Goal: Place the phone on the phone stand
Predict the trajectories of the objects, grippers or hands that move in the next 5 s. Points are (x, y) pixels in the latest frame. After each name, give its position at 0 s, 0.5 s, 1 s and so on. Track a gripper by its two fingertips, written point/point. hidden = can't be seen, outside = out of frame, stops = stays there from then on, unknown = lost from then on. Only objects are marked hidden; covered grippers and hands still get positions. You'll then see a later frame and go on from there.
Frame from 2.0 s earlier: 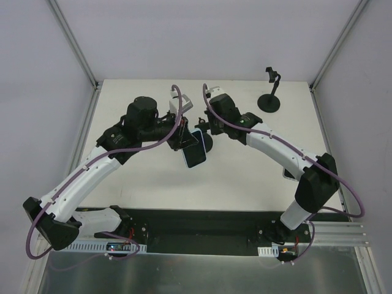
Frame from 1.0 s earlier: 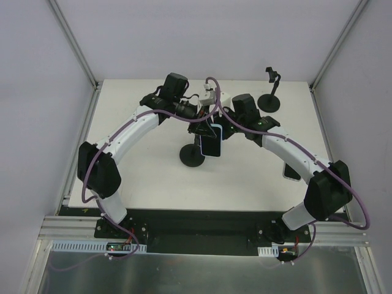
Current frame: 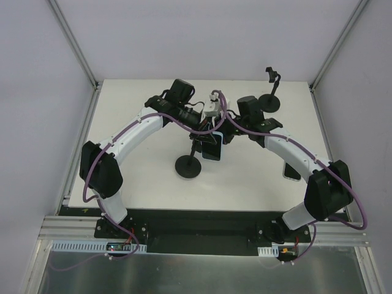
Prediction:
phone with light blue case: (212, 146) (202, 141) (205, 150) (198, 127) (183, 132) (145, 130) (119, 119) (102, 107) (116, 99) (167, 87) (184, 81)
black phone stand: (190, 159) (192, 146) (200, 159) (191, 137) (181, 143) (146, 146) (120, 135) (105, 122) (121, 115) (166, 103) (179, 97)
robot's left gripper: (217, 139)/(217, 140) (203, 133)/(204, 135) (204, 137)/(205, 139) (196, 120)/(198, 121) (184, 125)/(186, 126) (134, 124)/(136, 124) (119, 106)/(121, 106) (97, 98)/(98, 98) (114, 87)/(116, 87) (178, 76)/(180, 76) (180, 71)/(182, 71)
robot's right gripper: (209, 139)/(209, 139) (213, 135)/(214, 135) (216, 145)/(217, 145) (206, 142)/(206, 142) (231, 126)/(231, 126) (221, 133)/(221, 133) (212, 138)/(212, 138) (211, 139)/(211, 139) stops

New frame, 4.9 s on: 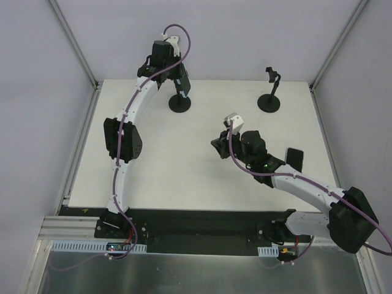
black phone stand: (269, 94) (269, 94) (269, 94) (269, 94) (269, 94) (270, 94) (242, 123) (214, 161) stops
robot's left gripper: (181, 72)/(183, 72) (161, 76)/(181, 75) (147, 117)/(167, 120) (177, 129)/(192, 132) (177, 129)/(192, 132) (178, 131)/(193, 134) (172, 125)/(187, 128) (171, 120)/(185, 124) (172, 121)/(186, 125) (196, 136)/(203, 140) (207, 147)/(211, 149)
robot's right gripper: (211, 142)/(211, 142) (212, 141)/(212, 141) (219, 141)/(223, 141) (260, 98)/(276, 107) (266, 78)/(271, 90) (268, 75)/(269, 78) (237, 108)/(239, 111) (208, 162)/(210, 162) (209, 168)/(216, 165) (218, 159)/(227, 160) (217, 155)/(221, 156)

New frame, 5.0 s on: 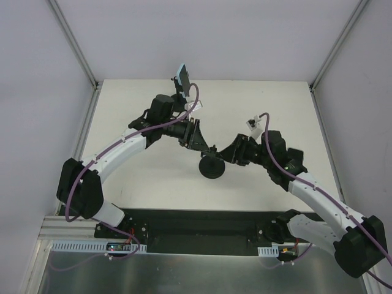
black phone with white case: (293, 164) (293, 164) (292, 163) (288, 162) (285, 161) (283, 161) (279, 163) (274, 164) (270, 163) (268, 143) (257, 113)
robot's left gripper: (207, 147)/(211, 149) (189, 129)/(201, 140) (188, 129)/(201, 140) (189, 130)/(202, 140) (190, 131)/(203, 142) (190, 132)/(203, 142) (191, 133)/(204, 143) (191, 133)/(204, 143) (191, 133)/(204, 143) (192, 132)/(204, 142) (205, 113)/(216, 120)
robot's right gripper: (216, 155)/(222, 156) (269, 142)/(284, 152) (307, 156)/(316, 173) (285, 150)/(296, 165) (278, 155)/(296, 165) (280, 160)/(290, 164) (270, 162)/(284, 167) (266, 163)/(284, 169) (262, 162)/(278, 166) (262, 146)/(277, 150) (247, 114)/(262, 113)

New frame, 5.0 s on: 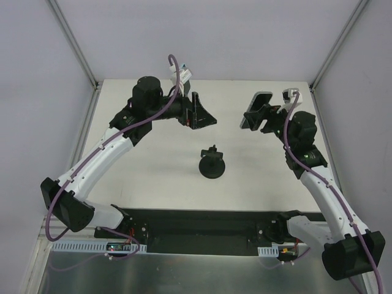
black phone with white case: (256, 110) (245, 121) (237, 129) (226, 138) (217, 147) (217, 150) (219, 152) (203, 151) (176, 145) (168, 155) (172, 166)
robot's left gripper: (205, 113)/(217, 120) (221, 113)/(236, 124) (235, 110)/(246, 119) (237, 121)/(238, 122) (219, 134)/(220, 136) (228, 135)/(229, 139) (226, 137)/(228, 144) (230, 147)/(230, 148) (186, 127)/(188, 128) (172, 151)/(174, 152) (176, 156)/(178, 157)
robot's right gripper: (246, 113)/(261, 112) (235, 126)/(249, 120) (228, 133)/(242, 126) (226, 139)/(244, 127) (214, 160)/(217, 145) (212, 158)/(211, 156) (212, 160)/(212, 158) (212, 161)/(212, 159) (221, 134)/(239, 128) (220, 157)/(228, 156) (219, 156)/(222, 155)

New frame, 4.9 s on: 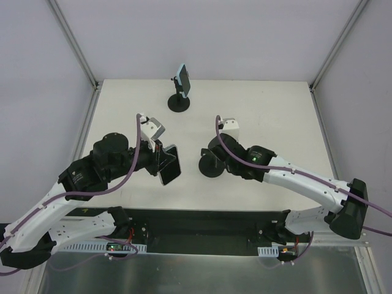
black phone stand: (211, 162) (208, 165) (206, 166) (201, 171) (202, 171) (202, 169) (204, 165) (203, 164) (206, 160) (210, 164) (211, 162)
black phone with white case: (169, 165) (189, 173) (205, 175) (219, 163) (219, 159) (218, 156) (213, 161) (210, 155) (209, 153) (211, 152) (206, 149)
robot's left gripper: (174, 154)/(176, 156) (196, 165)/(197, 167) (214, 172)/(214, 175) (229, 157)/(229, 159) (226, 152)/(225, 154) (226, 151)/(225, 152) (212, 156)/(213, 160) (206, 150)/(208, 154) (204, 147)/(205, 149) (202, 144)/(204, 146) (205, 149)/(207, 151)
robot's right gripper: (218, 156)/(223, 155) (220, 155)/(221, 155) (219, 152)/(219, 152) (217, 154)/(217, 154) (216, 152)/(217, 151) (218, 151)/(218, 151) (216, 152)/(216, 152) (217, 151)/(217, 151) (216, 147)/(216, 146) (221, 148)/(222, 148) (225, 153)/(226, 153)

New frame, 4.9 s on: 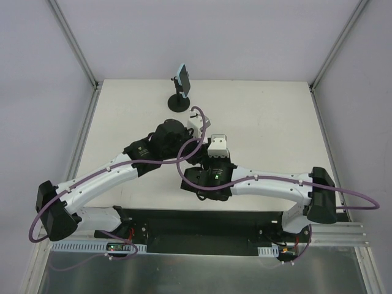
black phone stand: (209, 164) (223, 150) (218, 148) (178, 145) (180, 140) (182, 136) (184, 135) (184, 135) (169, 115) (171, 118) (171, 119)
black phone with white case: (205, 152) (211, 131) (203, 135) (169, 127) (171, 119) (177, 115) (184, 113) (187, 117) (175, 98) stops
robot's left gripper: (204, 148)/(206, 151) (204, 131)/(207, 132) (196, 131)/(198, 132) (164, 121)/(166, 121) (167, 113)/(169, 113) (173, 107)/(175, 107) (180, 106)/(182, 106) (183, 111)/(185, 111) (171, 91)/(173, 91) (171, 92)/(173, 92) (152, 96)/(174, 97)
robot's right gripper: (224, 153)/(225, 153) (207, 165)/(231, 162) (227, 160)/(247, 155) (205, 166)/(221, 159) (183, 142)/(190, 142) (183, 135)/(186, 136) (190, 135)/(192, 136) (188, 137)/(197, 140) (206, 131)/(215, 135) (205, 130)/(213, 133) (208, 136)/(218, 138)

